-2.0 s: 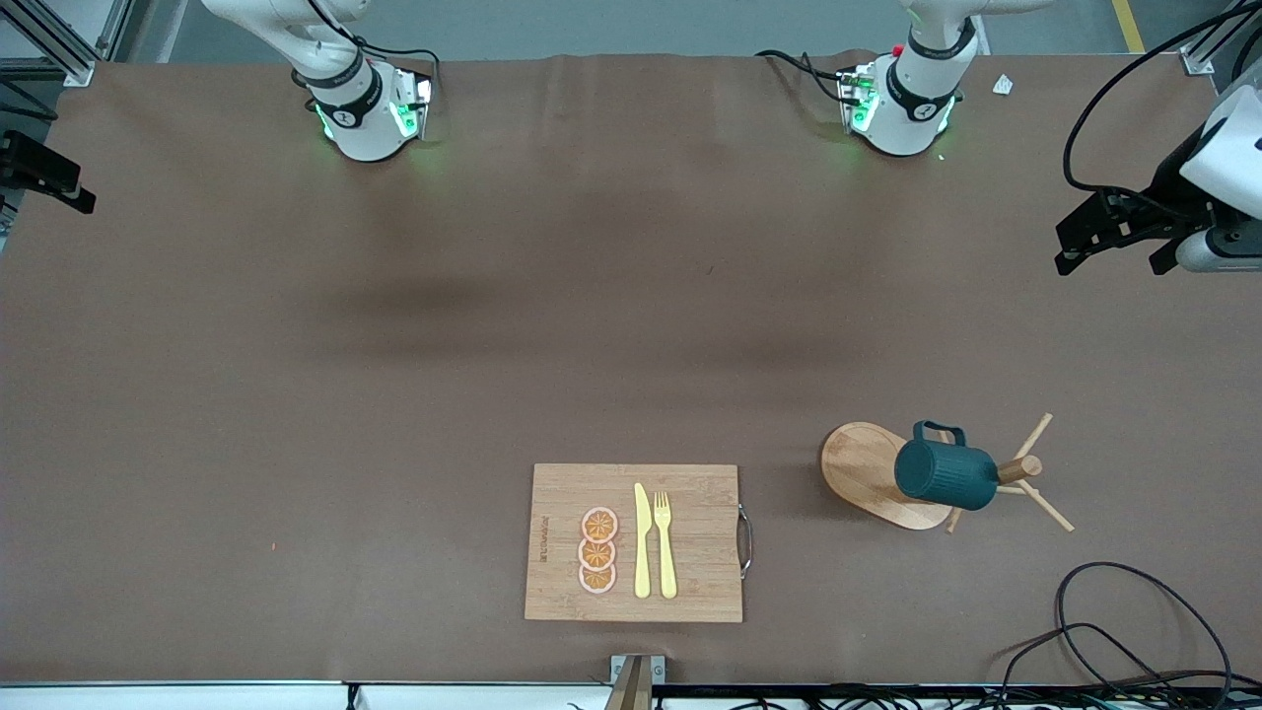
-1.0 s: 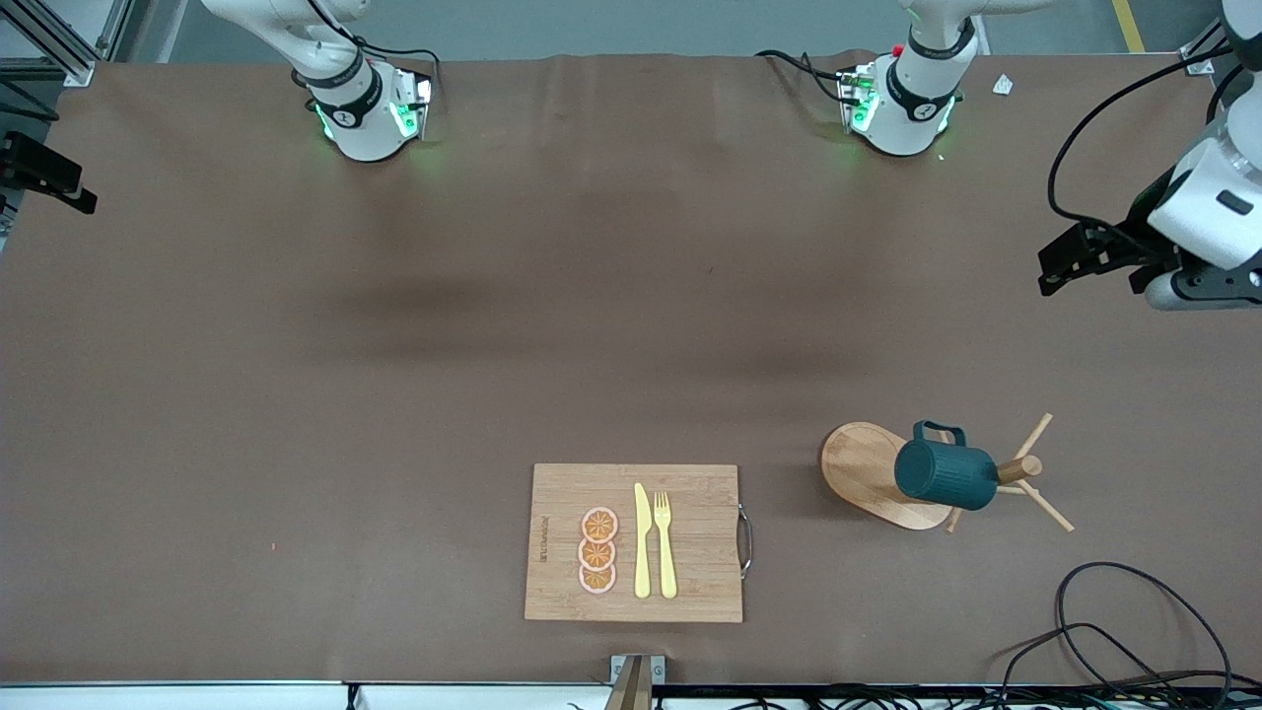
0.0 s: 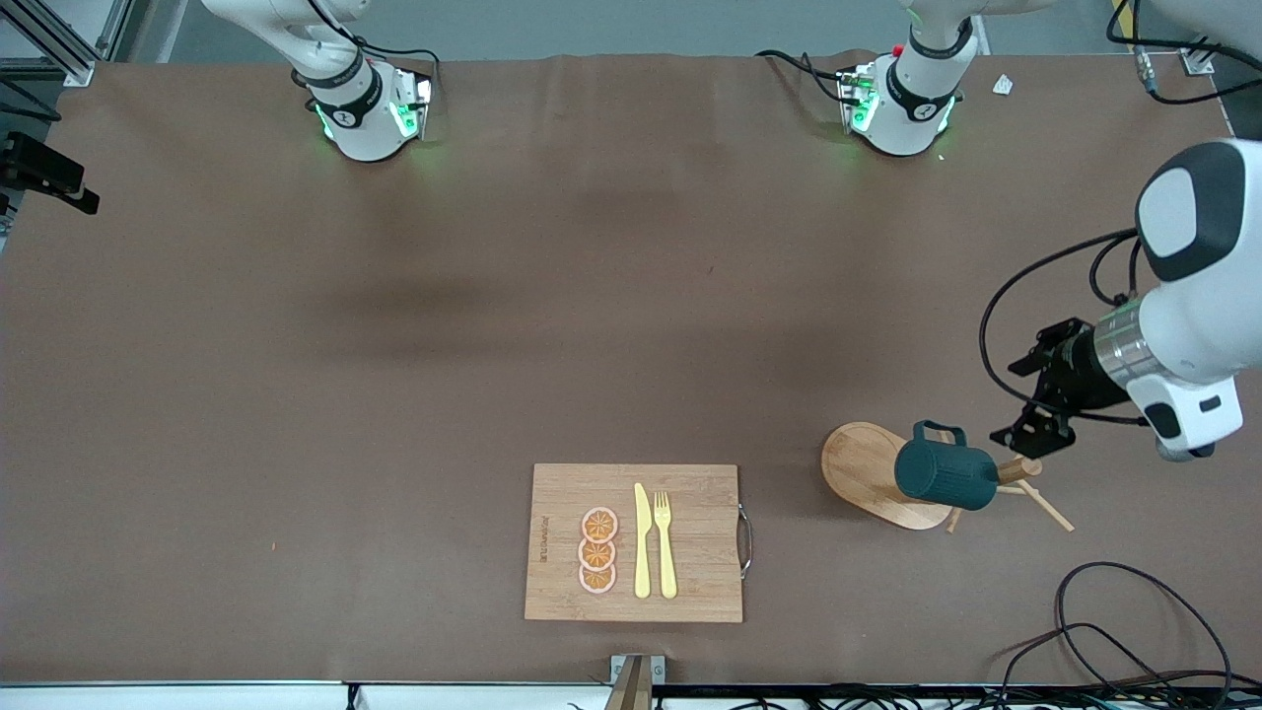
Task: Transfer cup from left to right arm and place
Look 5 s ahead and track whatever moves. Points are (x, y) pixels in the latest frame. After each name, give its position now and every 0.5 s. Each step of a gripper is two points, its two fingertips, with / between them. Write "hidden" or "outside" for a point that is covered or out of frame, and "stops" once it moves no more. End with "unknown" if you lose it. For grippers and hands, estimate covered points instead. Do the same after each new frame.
dark teal cup: (944, 469) (944, 469) (944, 469) (944, 469) (941, 469) (914, 466) (788, 407) (705, 377) (626, 352) (547, 326) (537, 322)
robot's left gripper: (998, 440)/(1013, 376) (980, 493)/(975, 425) (969, 499)/(964, 432) (950, 504)/(945, 439) (944, 502)/(942, 446) (919, 498)/(918, 441) (789, 440)/(806, 387) (624, 340)/(669, 310) (557, 324)/(608, 310) (521, 317)/(567, 316) (498, 309)/(541, 313)

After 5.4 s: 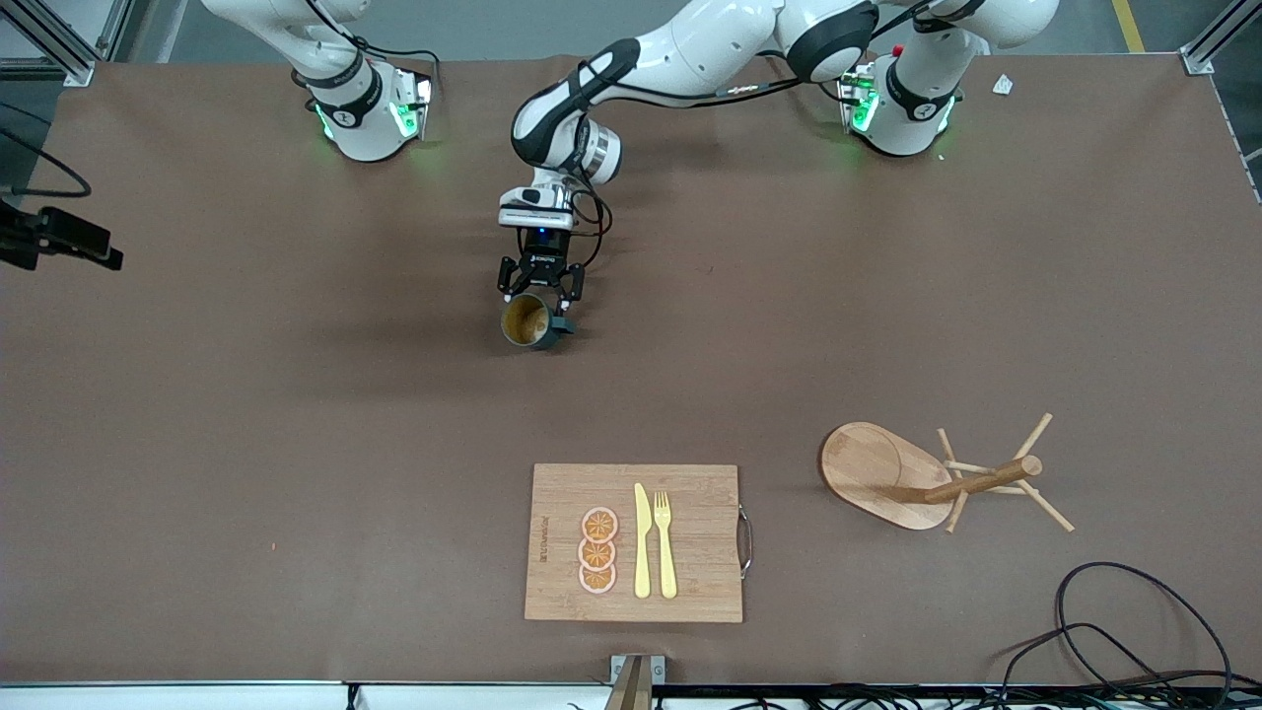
dark teal cup: (534, 321) (538, 315) (538, 314) (538, 314) (538, 314) (538, 314) (538, 314) (538, 314) (538, 314) (530, 314) (504, 315)
robot's left gripper: (513, 318)/(555, 323) (514, 315)/(557, 321) (524, 288)/(572, 283) (529, 270)/(582, 255) (613, 325)/(678, 319) (776, 374)/(853, 367) (896, 347)/(975, 328) (918, 322)/(997, 302) (979, 313)/(1061, 300) (1064, 304)/(1148, 303) (1066, 299)/(1149, 294)
robot's right gripper: (37, 262)/(117, 262) (55, 305)/(132, 307) (95, 311)/(163, 333) (185, 301)/(238, 342) (299, 285)/(334, 339) (432, 262)/(446, 320) (505, 256)/(503, 310) (523, 252)/(519, 304) (539, 259)/(535, 307) (542, 282)/(540, 302) (518, 292)/(519, 294)

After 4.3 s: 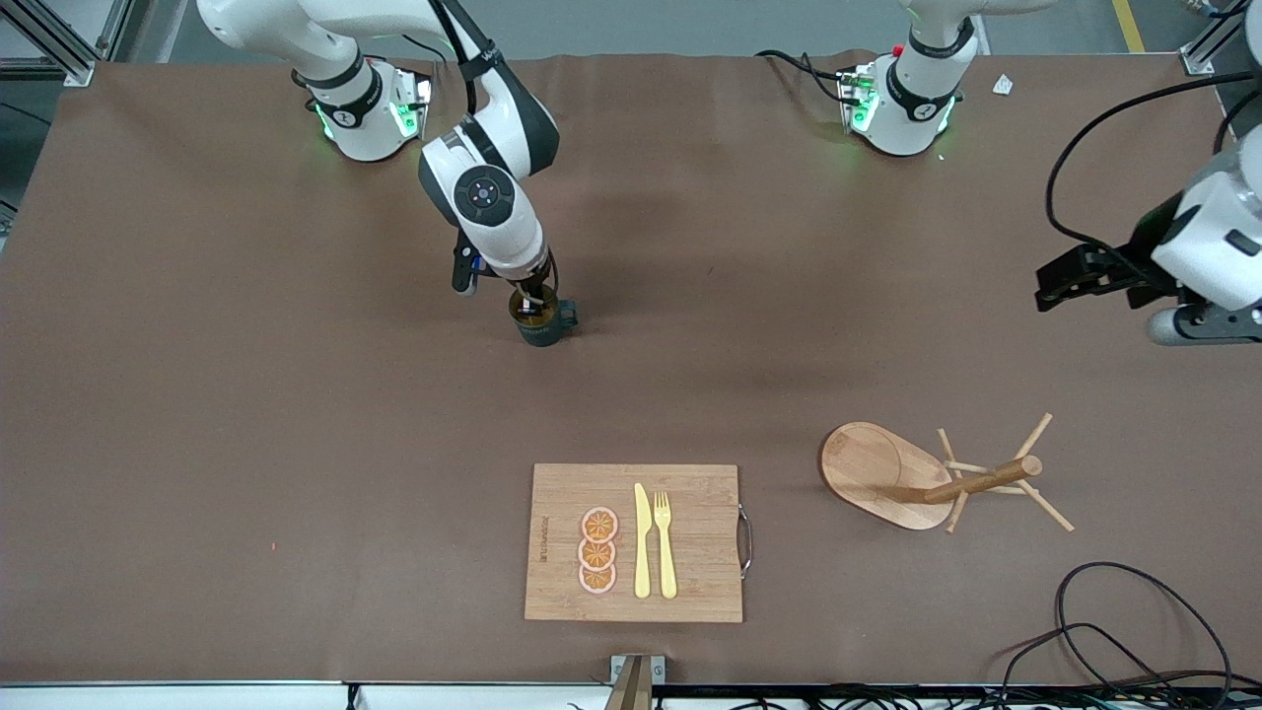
dark teal cup: (538, 314) (512, 314) (486, 315) (421, 323) (346, 332) (288, 345) (279, 352) stops
robot's left gripper: (1041, 304)/(1125, 301) (1067, 299)/(1150, 294) (1066, 301)/(1150, 296) (1086, 305)/(1168, 297) (1083, 314)/(1165, 308) (1083, 315)/(1166, 308) (1084, 315)/(1166, 308) (1083, 315)/(1166, 308) (1090, 327)/(1173, 321) (1074, 322)/(1156, 317) (1068, 305)/(1149, 299)
robot's right gripper: (542, 275)/(539, 307) (532, 292)/(532, 294) (474, 295)/(475, 297) (404, 312)/(407, 313) (315, 337)/(317, 336) (248, 361)/(250, 359) (251, 370)/(252, 368) (255, 372)/(258, 368) (234, 377)/(264, 343) (193, 356)/(249, 330) (154, 308)/(222, 295)

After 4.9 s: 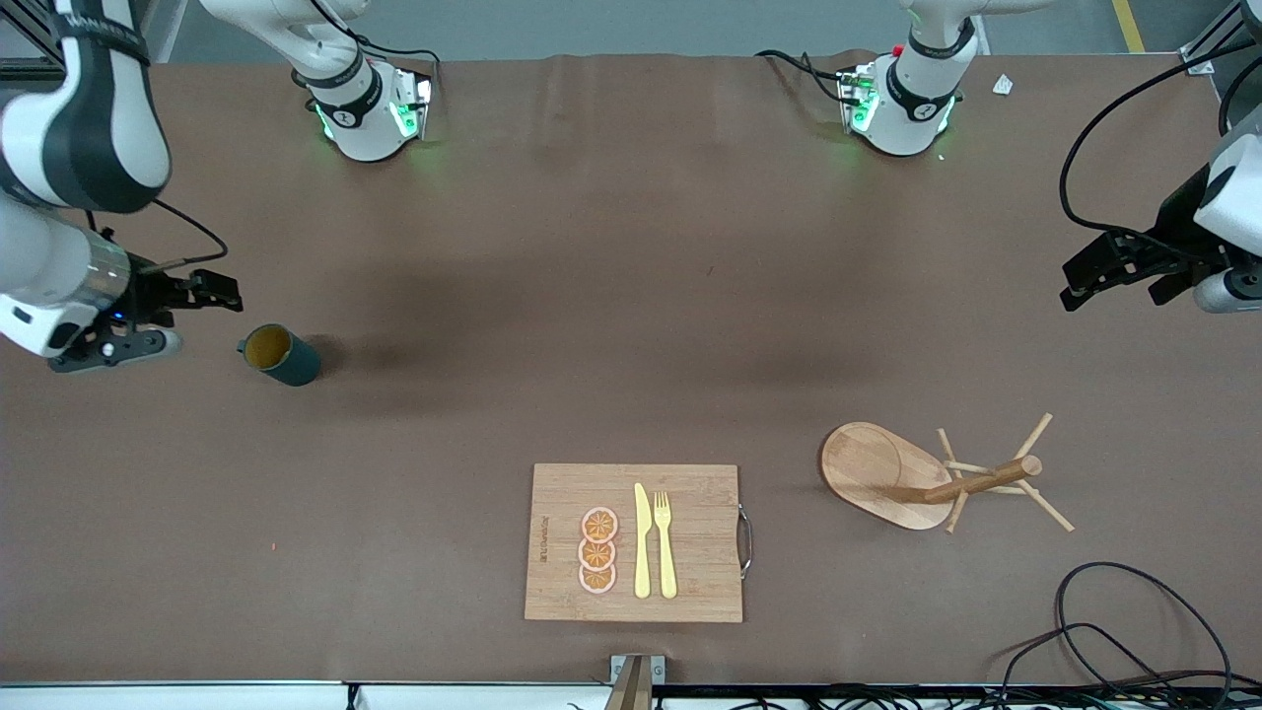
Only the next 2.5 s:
robot's right gripper: (170, 318)/(234, 304) (108, 279)/(184, 274) (46, 256)/(128, 257) (34, 249)/(117, 252) (24, 219)/(110, 220) (10, 195)/(98, 196)

